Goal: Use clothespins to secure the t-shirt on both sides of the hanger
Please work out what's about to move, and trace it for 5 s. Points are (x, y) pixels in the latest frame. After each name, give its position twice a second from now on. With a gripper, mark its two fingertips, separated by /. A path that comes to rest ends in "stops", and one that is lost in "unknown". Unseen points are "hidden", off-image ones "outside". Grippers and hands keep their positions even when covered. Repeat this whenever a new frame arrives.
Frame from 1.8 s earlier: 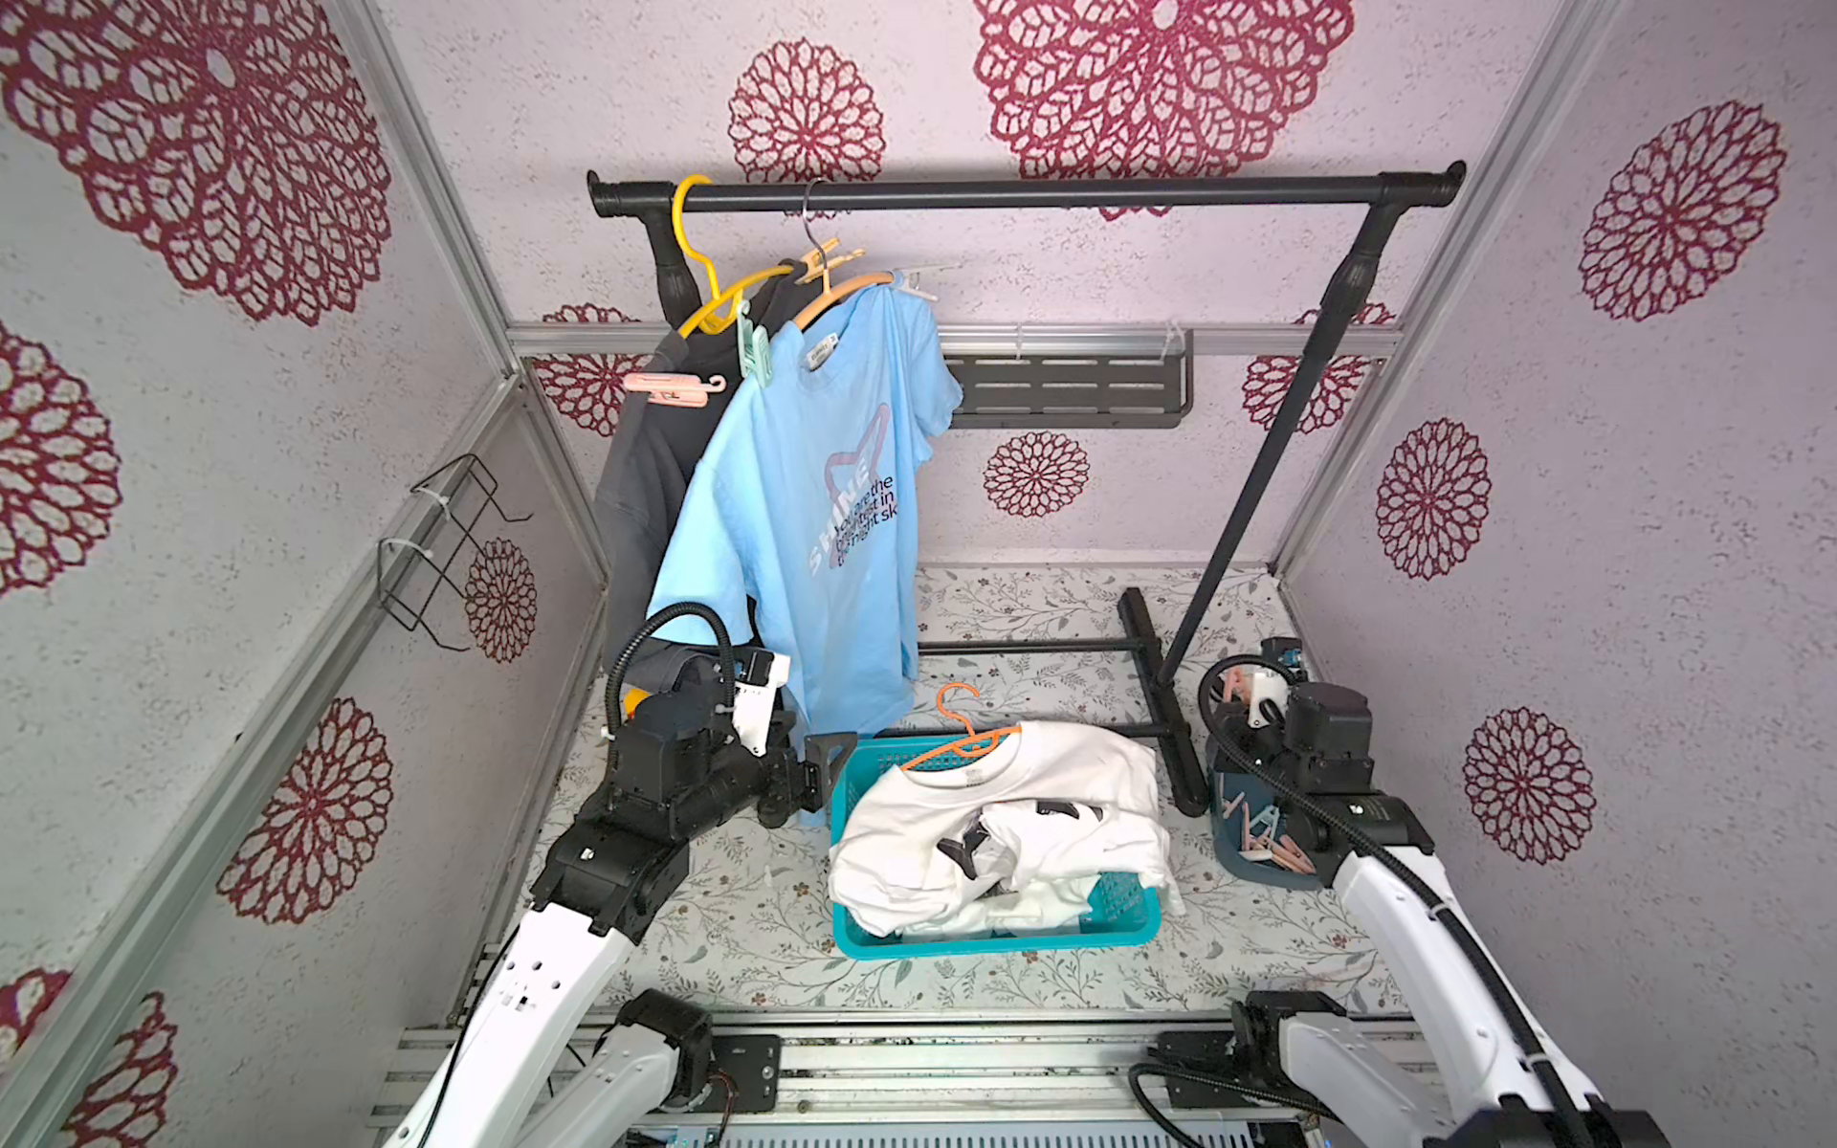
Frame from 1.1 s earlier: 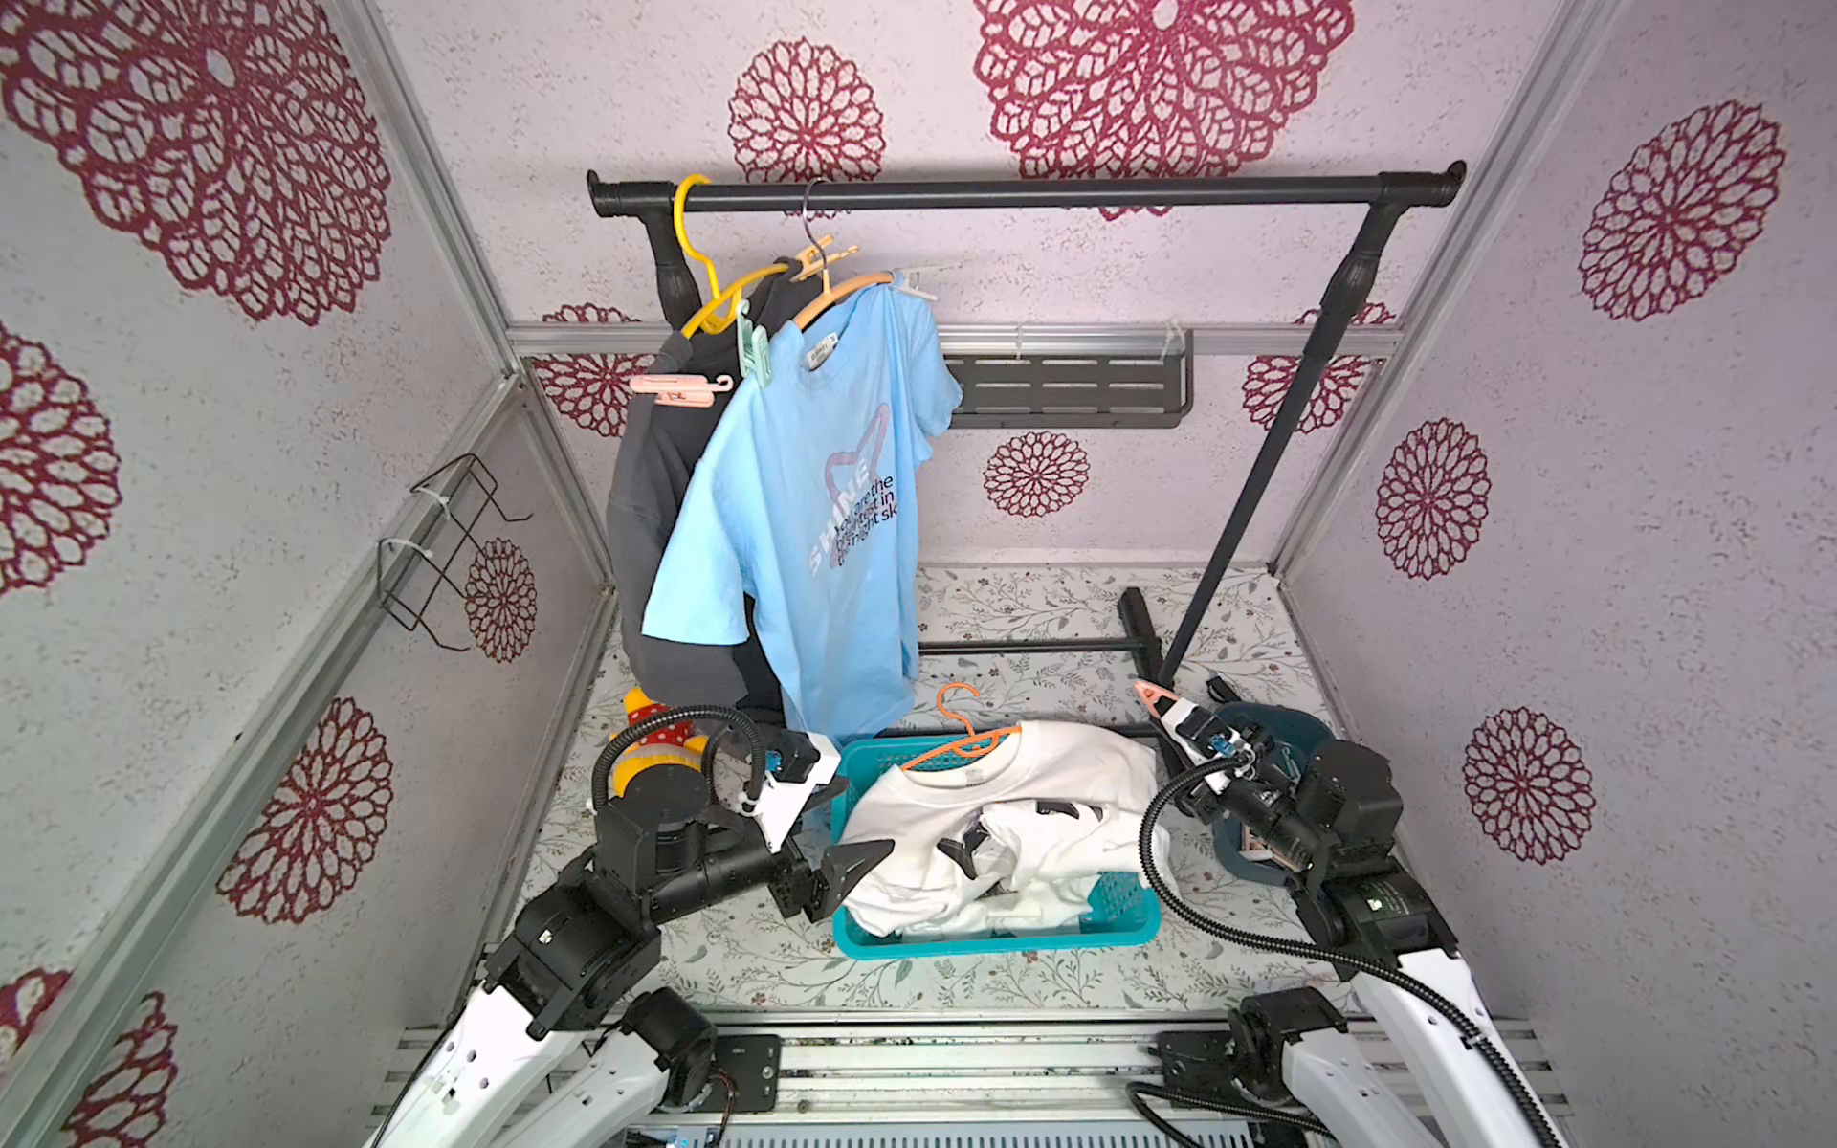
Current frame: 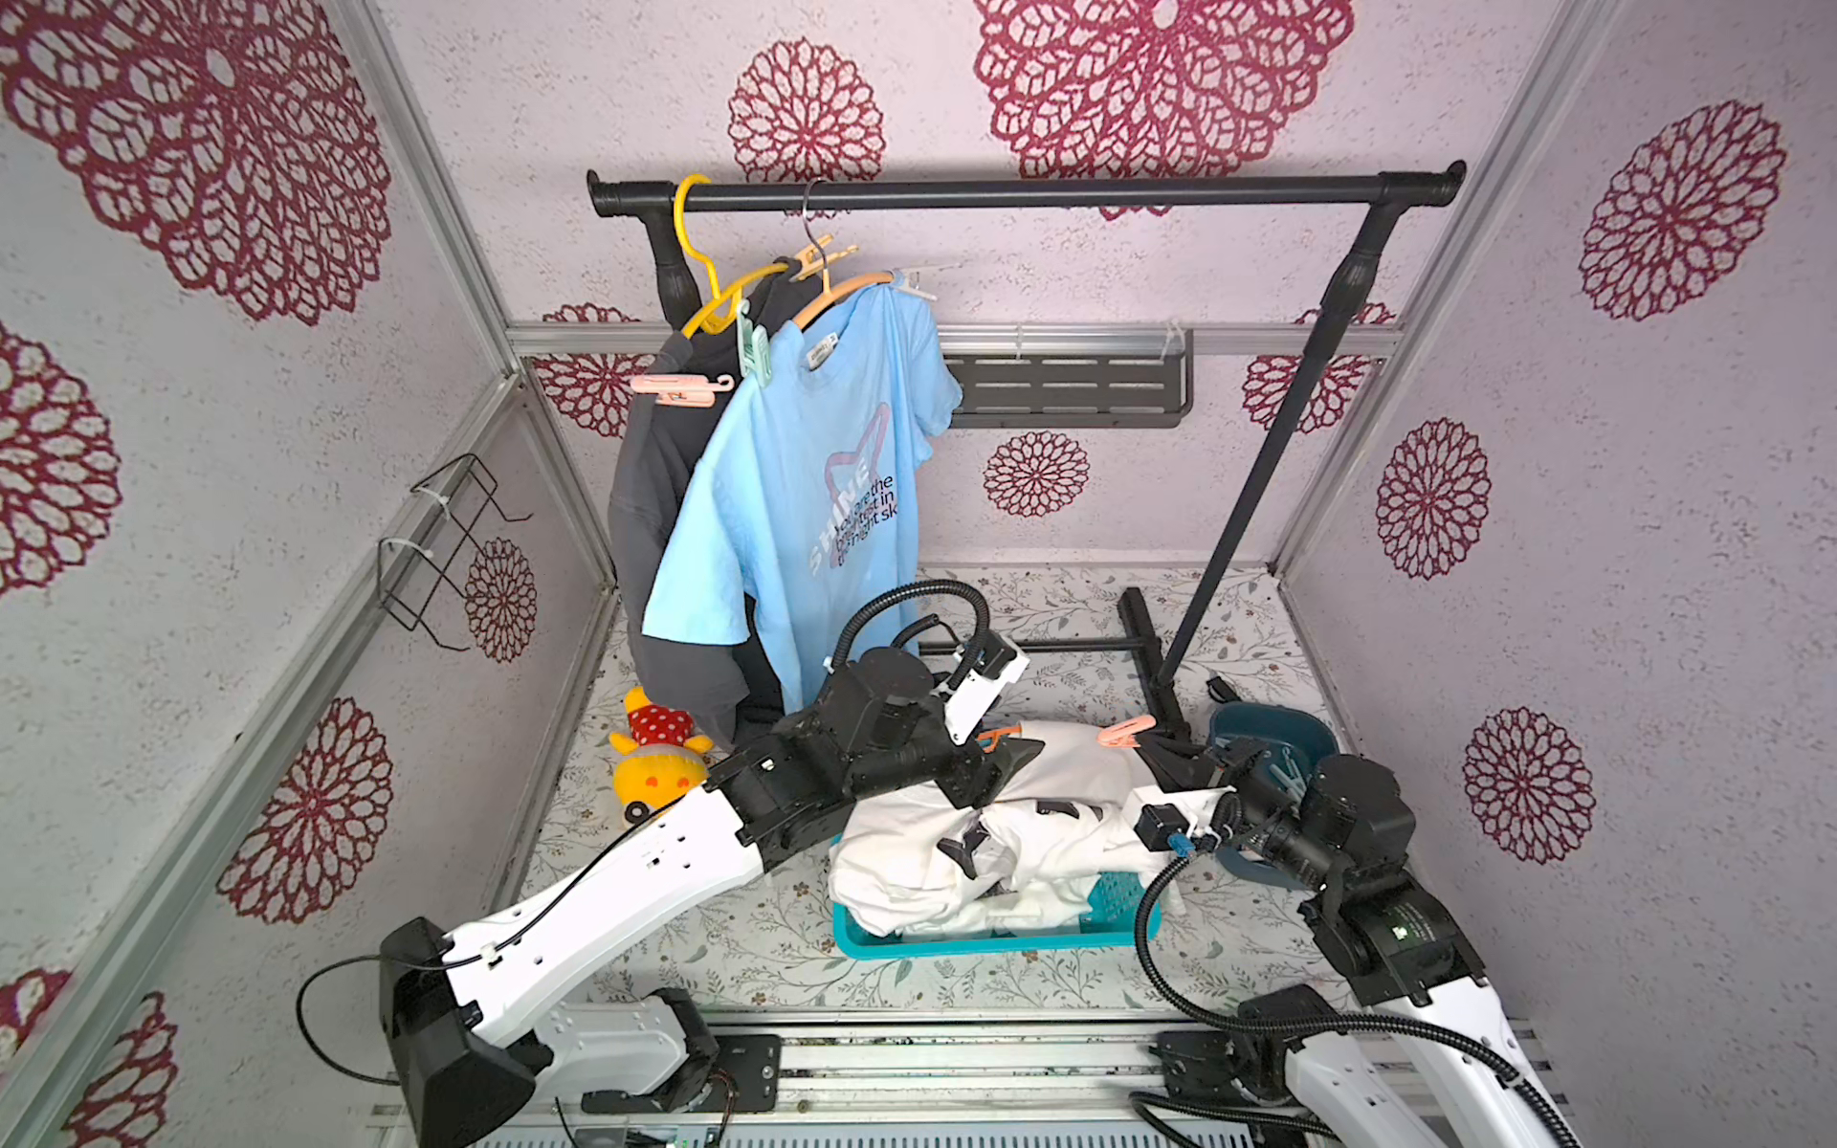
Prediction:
pink clothespin: (1128, 729) (1128, 738) (1128, 729) (1133, 725) (1104, 711) (997, 666) (1005, 647) (1009, 650) (1006, 658) stops
robot's left gripper: (999, 704)/(1040, 749) (1064, 718)/(1096, 772) (1088, 717)/(1113, 758) (1113, 722)/(1128, 745) (1100, 717)/(1109, 729) (979, 661)/(988, 672) (976, 656)/(986, 668) (988, 657)/(997, 670) stops
robot's right gripper: (1133, 742)/(1134, 740) (1134, 745)/(1135, 743) (1137, 738)/(1138, 736) (1139, 735)/(1140, 733) (1133, 750)/(1155, 708) (1148, 682)/(1194, 669) (1078, 652)/(1084, 660) (1022, 655)/(1029, 664) (1013, 637)/(1020, 646) (1005, 629)/(1010, 635) (1007, 622)/(1012, 630)

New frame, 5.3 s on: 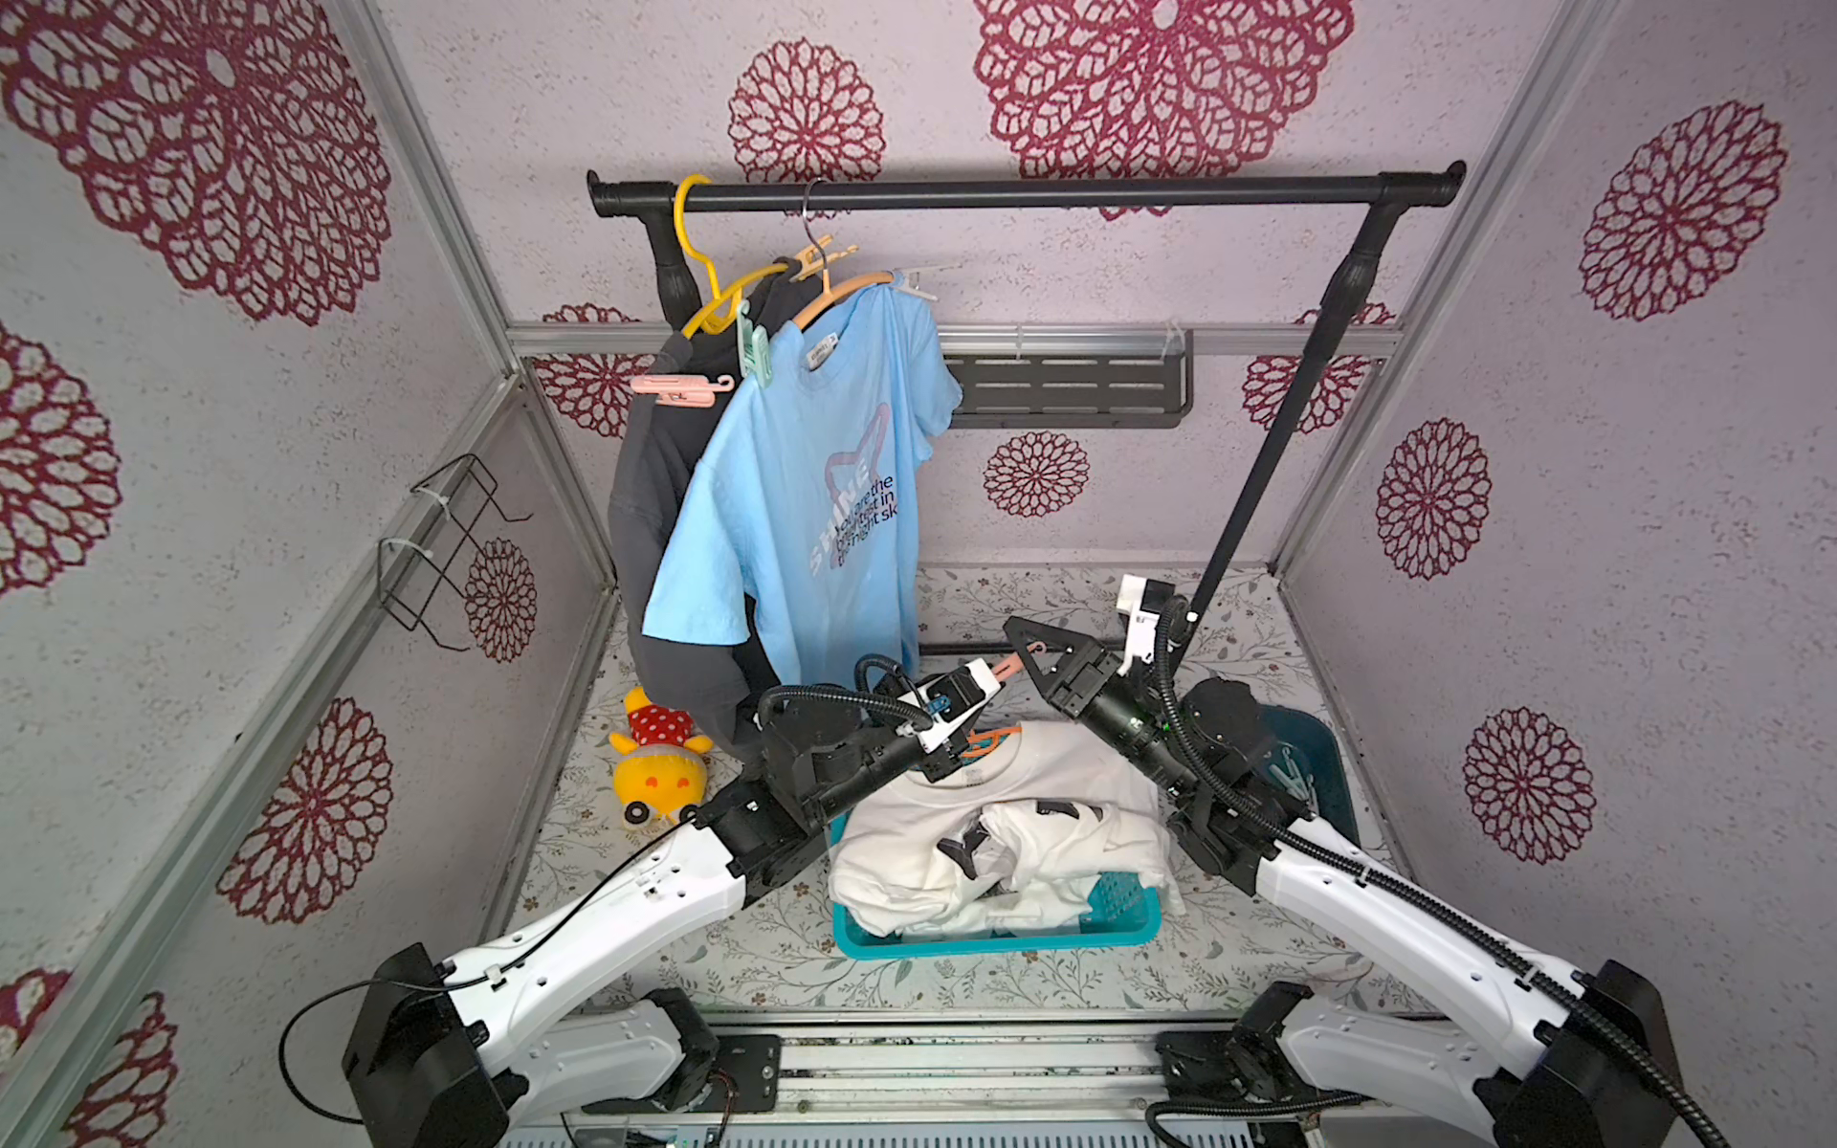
pink clothespin: (1007, 669) (1007, 672) (1006, 676) (1005, 677) (1005, 677) (1008, 678) (1010, 682) (1035, 681) (1063, 701) (1061, 714) (1056, 717)
robot's left gripper: (991, 670)/(1000, 683) (989, 675)/(998, 688) (991, 679)/(999, 693) (991, 681)/(1000, 695) (991, 677)/(999, 690) (995, 673)/(1004, 686) (988, 665)/(1021, 709) (962, 689)/(999, 740) (915, 739)/(953, 779) (965, 724)/(1002, 767) (1027, 711)/(1046, 746)
robot's right gripper: (1007, 623)/(1012, 630) (1004, 624)/(1010, 633) (998, 629)/(1006, 638) (999, 628)/(1008, 636) (998, 628)/(1008, 637) (1004, 626)/(1011, 633) (1009, 628)/(1015, 632) (1047, 635)/(1051, 636) (1094, 659)/(1096, 659) (1081, 674)/(1082, 674) (1079, 669)/(1079, 669)

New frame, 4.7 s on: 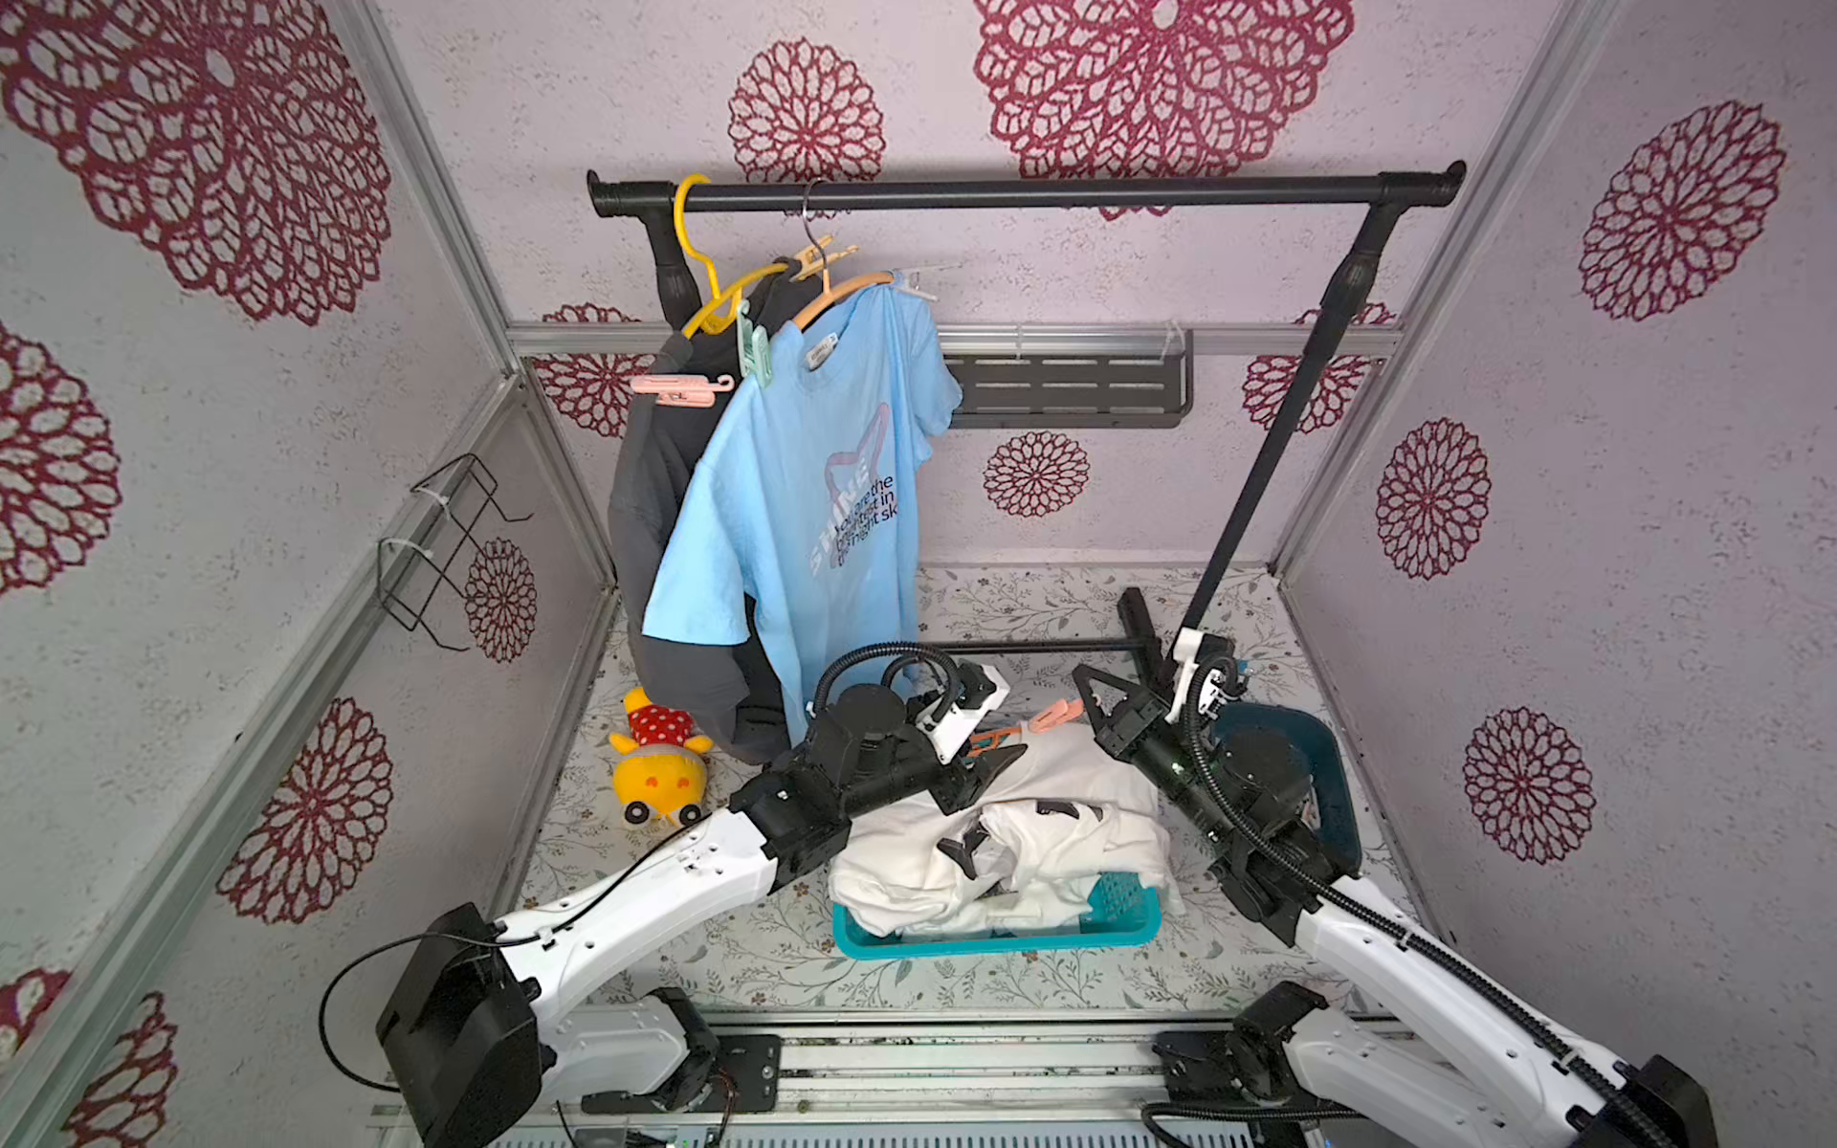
pink clothespin: (1056, 715) (1057, 717) (1059, 717) (1051, 697) (1051, 697) (1048, 700) (1054, 705) (1064, 711) (1087, 715) (1115, 720) (1116, 724)
robot's left gripper: (993, 710)/(1023, 750) (1038, 712)/(1051, 740) (1050, 720)/(1056, 734) (1041, 699)/(1048, 711) (1033, 706)/(1040, 718) (1030, 704)/(1037, 715) (1013, 692)/(1042, 736) (952, 706)/(987, 748) (920, 740)/(946, 766) stops
robot's right gripper: (1077, 669)/(1078, 670) (1077, 671)/(1078, 671) (1075, 672)/(1080, 676) (1047, 669)/(1062, 680) (1033, 664)/(1048, 672) (1028, 668)/(1039, 674) (1042, 666)/(1047, 668) (1064, 677)/(1070, 680) (1117, 682)/(1124, 684) stops

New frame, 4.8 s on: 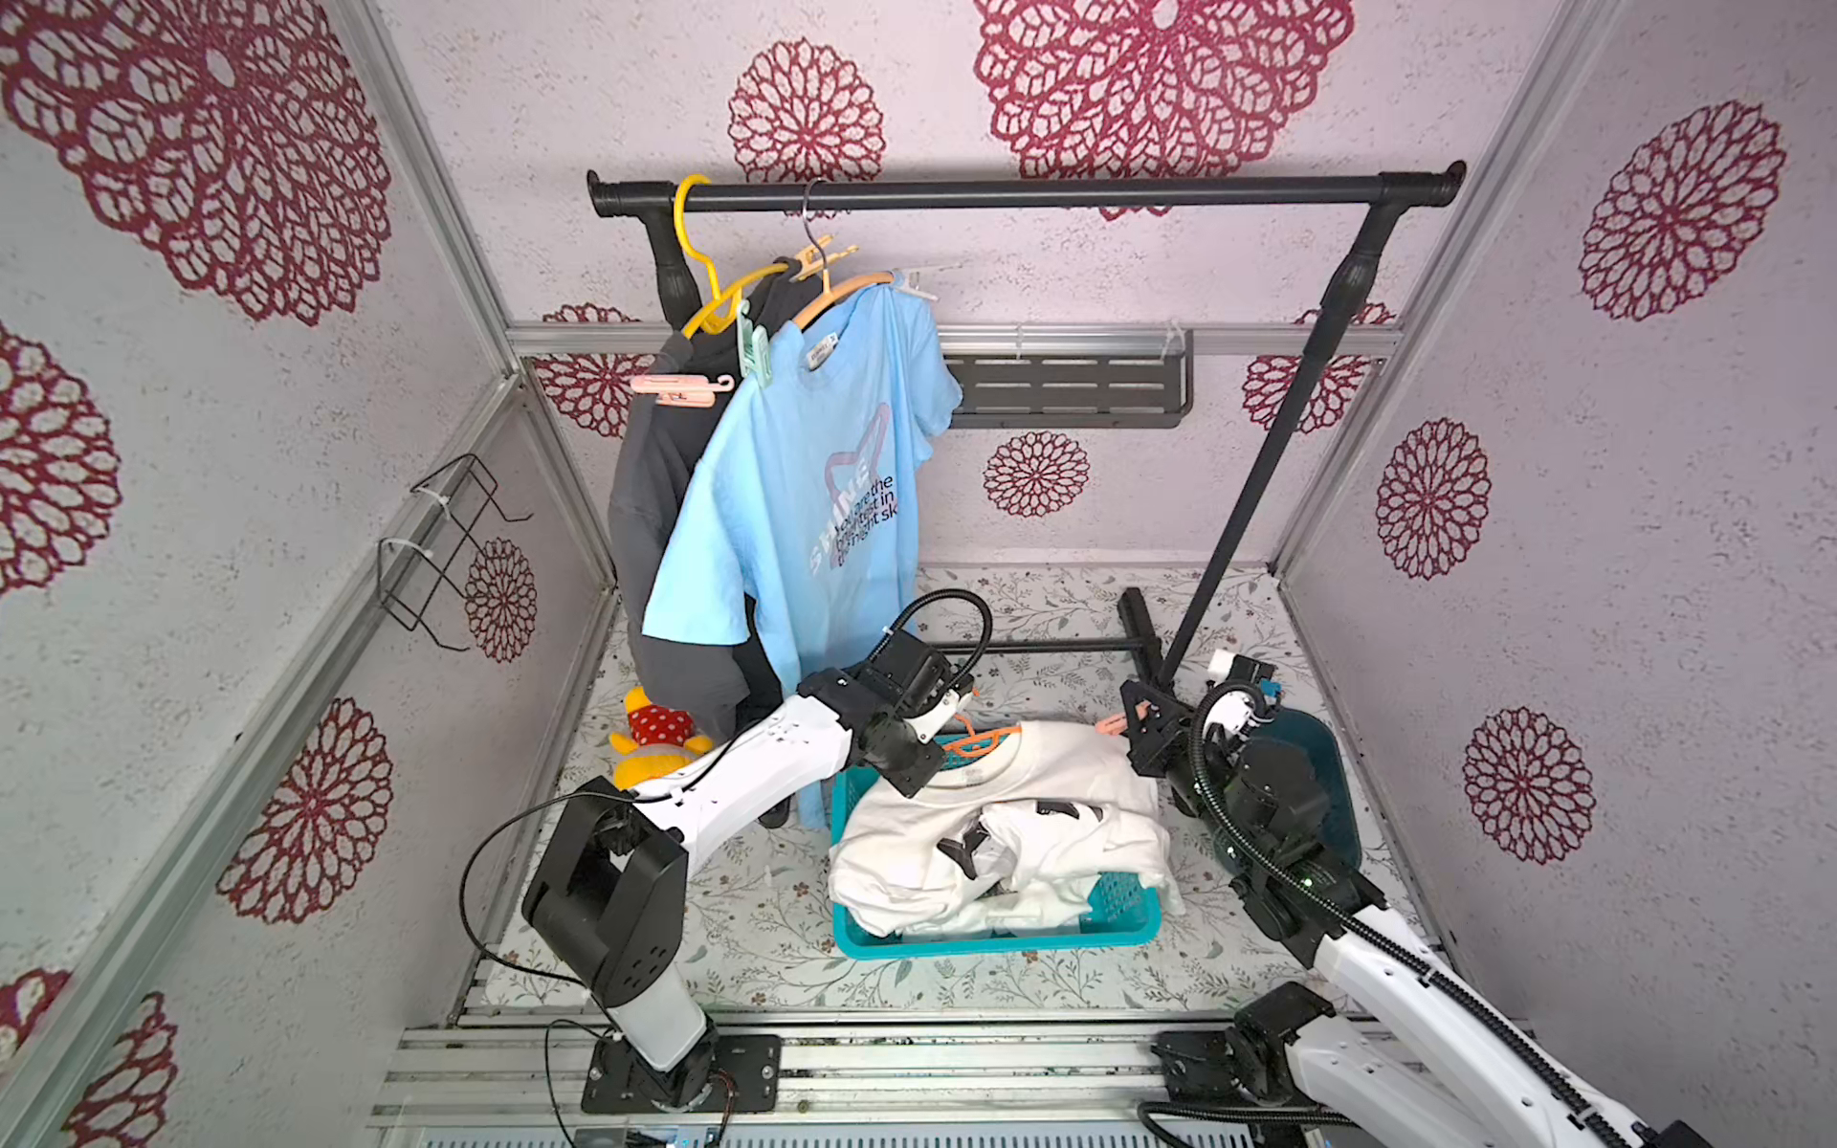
pink clothespin: (1117, 723) (1115, 724) (1114, 726) (1119, 702) (1112, 695) (1095, 706) (1077, 717) (1077, 737) (1081, 745) (1092, 732) (1082, 723)
orange plastic hanger: (964, 738) (964, 722) (964, 707) (958, 683) (951, 672) (953, 676) (958, 683) (966, 694) (967, 700) (967, 705) (967, 720)
robot's left gripper: (908, 755)/(928, 773) (923, 754)/(932, 763) (923, 754)/(927, 758) (906, 710)/(909, 715) (879, 672)/(881, 679) (888, 684)/(889, 691) (890, 680)/(891, 687) (894, 688)/(895, 694) (897, 695)/(898, 701) (900, 699)/(901, 705) (908, 724)/(909, 730)
robot's right gripper: (1125, 685)/(1132, 687) (1121, 689)/(1128, 689) (1114, 693)/(1122, 691) (1114, 669)/(1122, 665) (1114, 656)/(1122, 647) (1090, 679)/(1097, 669) (1067, 685)/(1071, 674) (1067, 706)/(1071, 696) (1066, 720)/(1071, 710) (1064, 730)/(1087, 680) (1126, 702)/(1176, 656)

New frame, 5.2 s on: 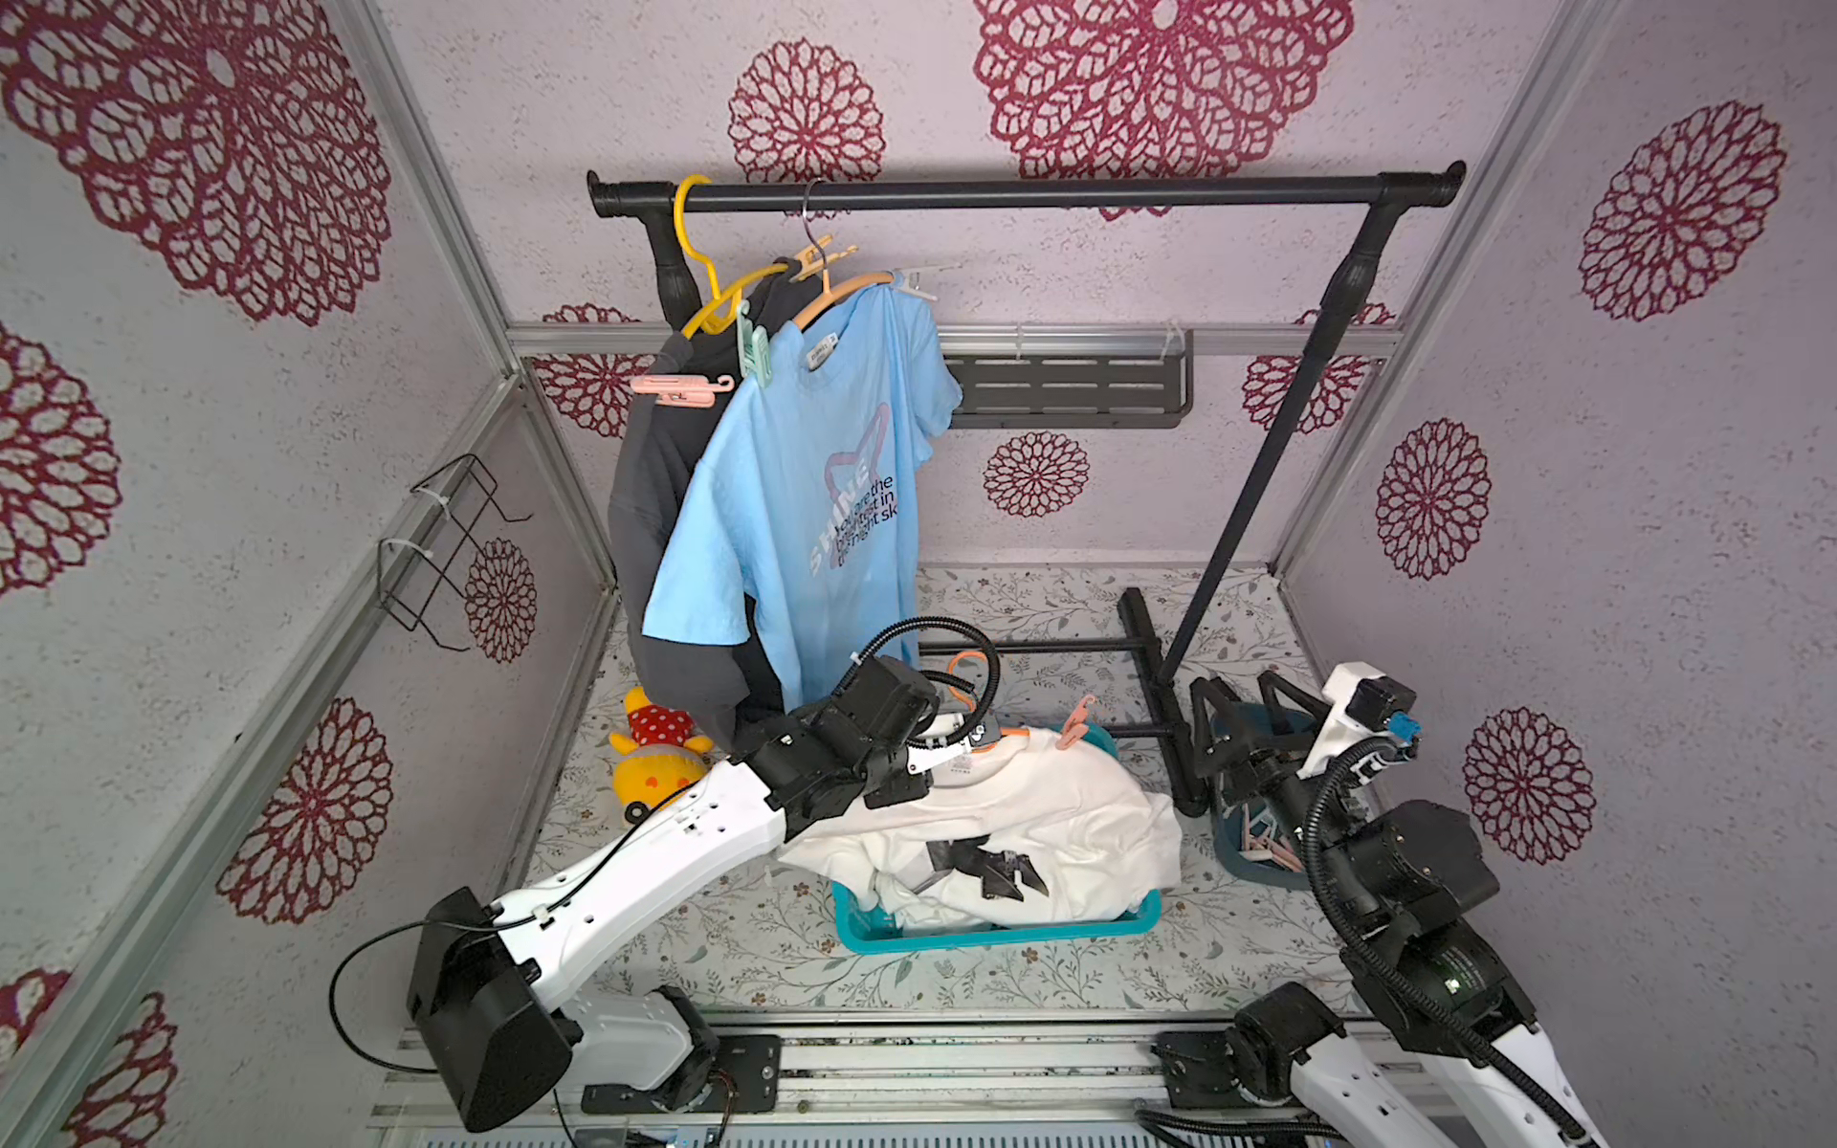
robot's left gripper: (915, 736)/(917, 743) (911, 739)/(913, 744) (918, 741)/(925, 756) (892, 707)/(925, 757) (842, 687)/(907, 734) stops
robot's right gripper: (1187, 680)/(1250, 672) (1187, 714)/(1265, 736) (1225, 722)/(1289, 765) (1261, 713)/(1316, 765) (1257, 753)/(1279, 775) (1273, 759)/(1289, 784) (1276, 749)/(1300, 777) (1262, 752)/(1276, 782) (1260, 751)/(1264, 771) (1246, 750)/(1249, 769) (1246, 755)/(1247, 769)

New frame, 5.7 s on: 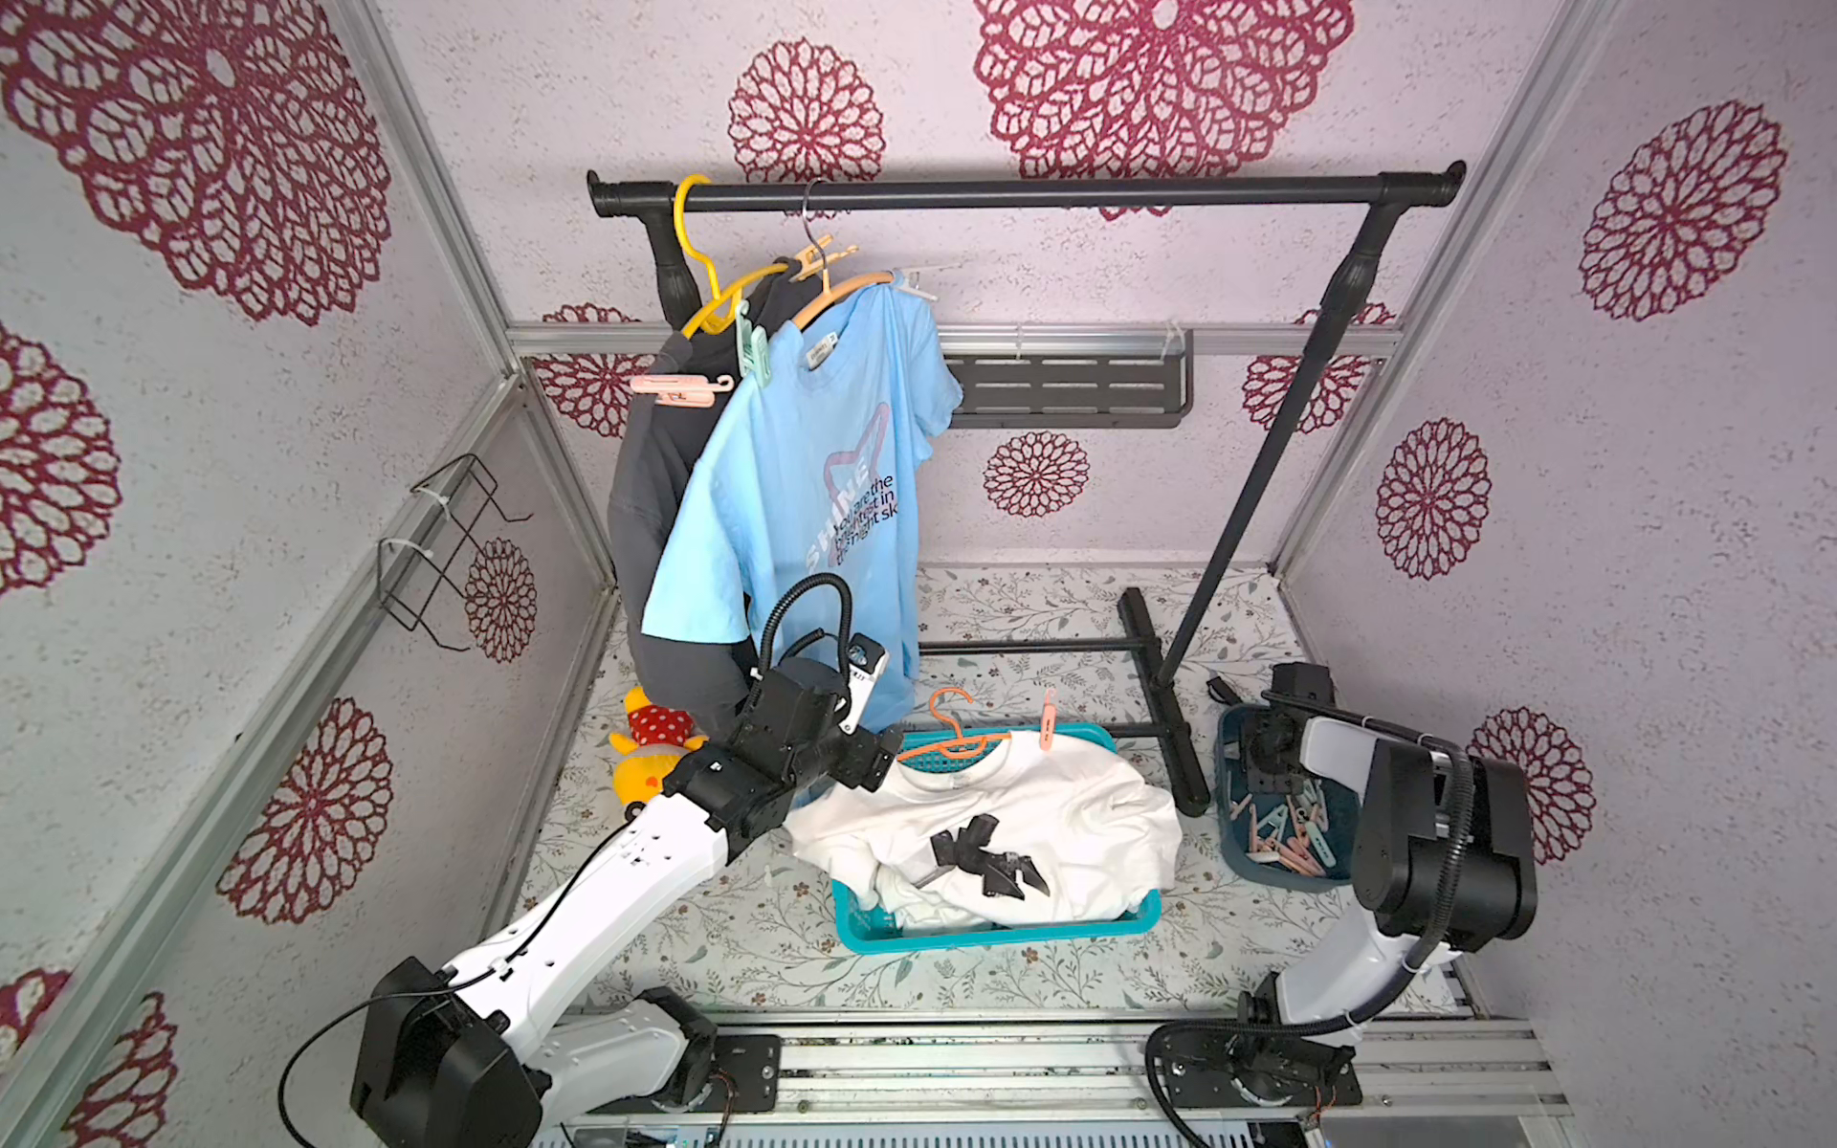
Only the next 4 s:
white clothespin: (1246, 761) hidden hidden hidden (1154, 657) stops
robot's left gripper: (831, 695)/(895, 731) (826, 689)/(891, 727) (850, 683)/(911, 728) (973, 698)/(1016, 744) (1061, 665)/(1096, 705) (1083, 670)/(1110, 707) (1102, 656)/(1126, 687) (1112, 664)/(1128, 684) (1109, 673)/(1117, 684)
robot's right gripper: (1256, 759)/(1257, 761) (1290, 759)/(1290, 761) (1299, 694)/(1300, 695) (1181, 650)/(1182, 651) (1161, 646)/(1162, 647) (1150, 649)/(1151, 650) (1146, 653)/(1147, 654) (1147, 654)/(1147, 655) (1149, 665)/(1162, 676)

